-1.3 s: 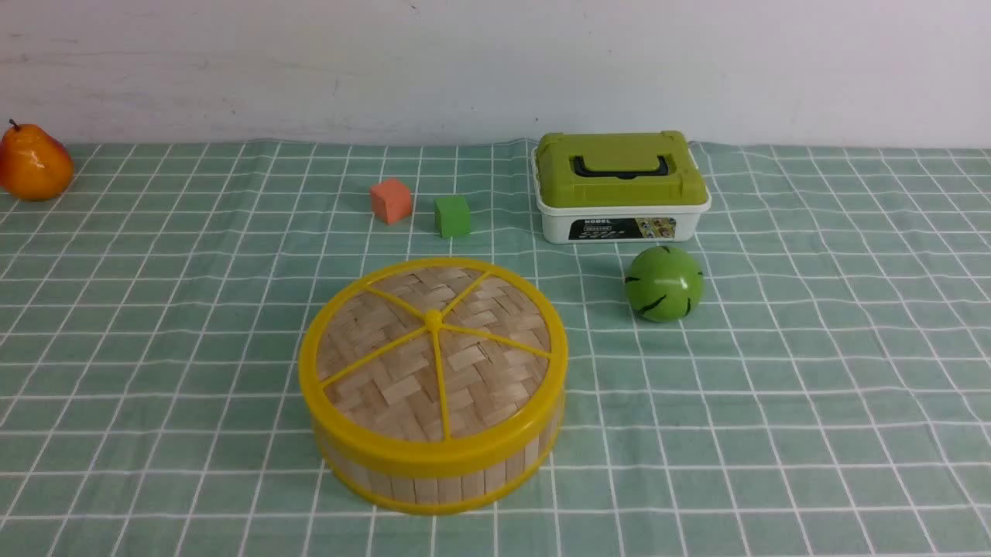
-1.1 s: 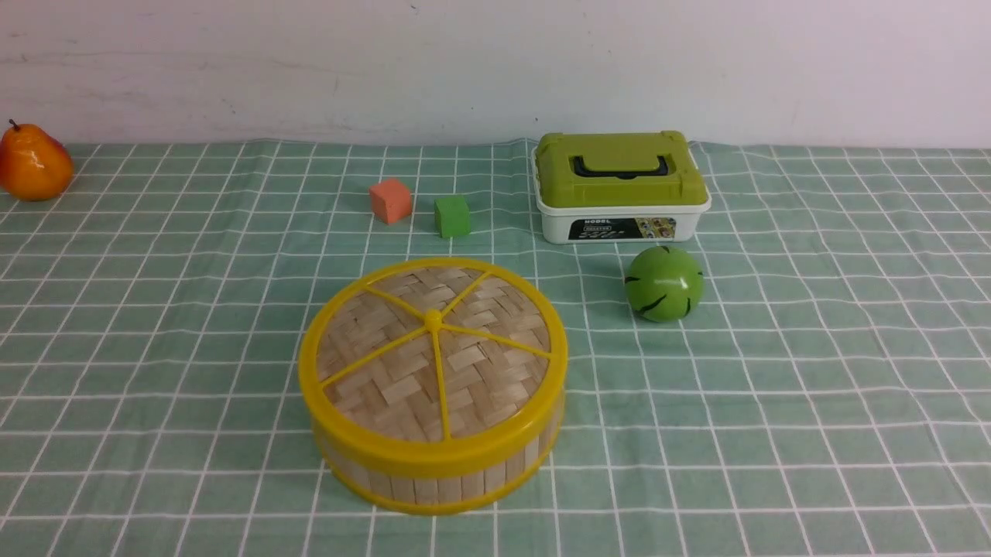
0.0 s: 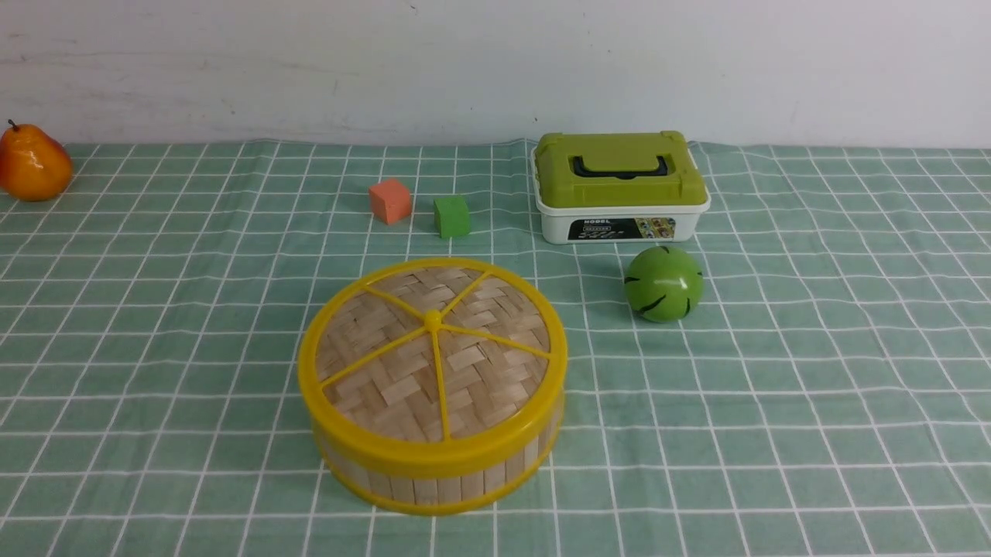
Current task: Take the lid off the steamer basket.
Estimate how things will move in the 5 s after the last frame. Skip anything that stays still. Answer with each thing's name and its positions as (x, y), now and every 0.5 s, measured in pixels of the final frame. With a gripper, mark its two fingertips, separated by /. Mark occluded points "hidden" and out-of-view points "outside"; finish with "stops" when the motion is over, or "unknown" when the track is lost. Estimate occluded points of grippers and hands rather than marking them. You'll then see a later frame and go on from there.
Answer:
yellow-rimmed woven steamer lid: (434, 364) (434, 364) (434, 364) (434, 364) (434, 364) (434, 364) (434, 364) (434, 364) (434, 364) (523, 321) (707, 260)
robot's right gripper: outside outside outside outside outside (979, 288)/(981, 287) (645, 260)/(648, 257) (425, 310)/(454, 285) (413, 332)/(439, 312) (442, 266)/(452, 258) (745, 229)/(757, 222)

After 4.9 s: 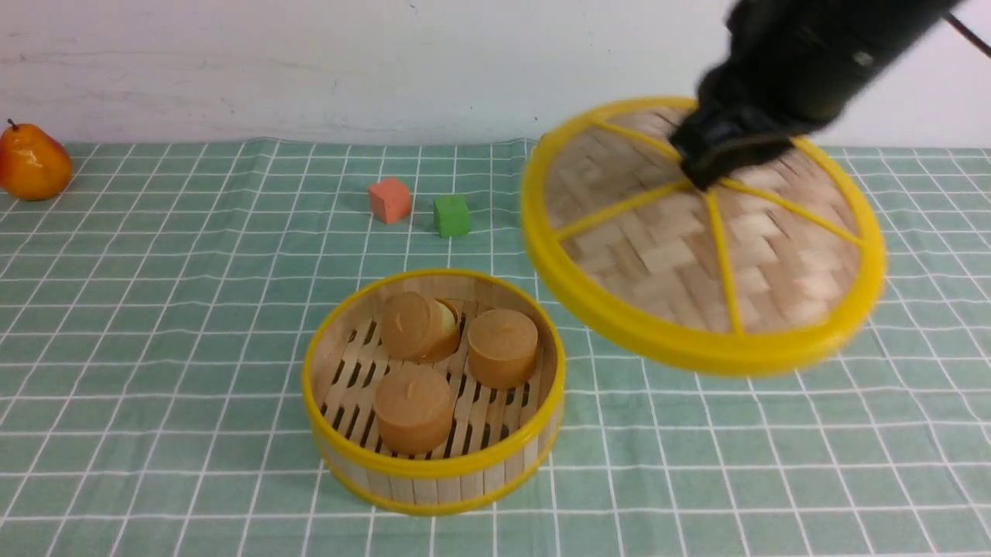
yellow-rimmed woven steamer lid: (703, 235) (722, 357) (732, 433) stops
robot's right gripper: (700, 179)/(712, 172) (759, 373)/(771, 368) (721, 383)/(754, 373) (944, 276)/(969, 268) outside outside outside outside outside stops

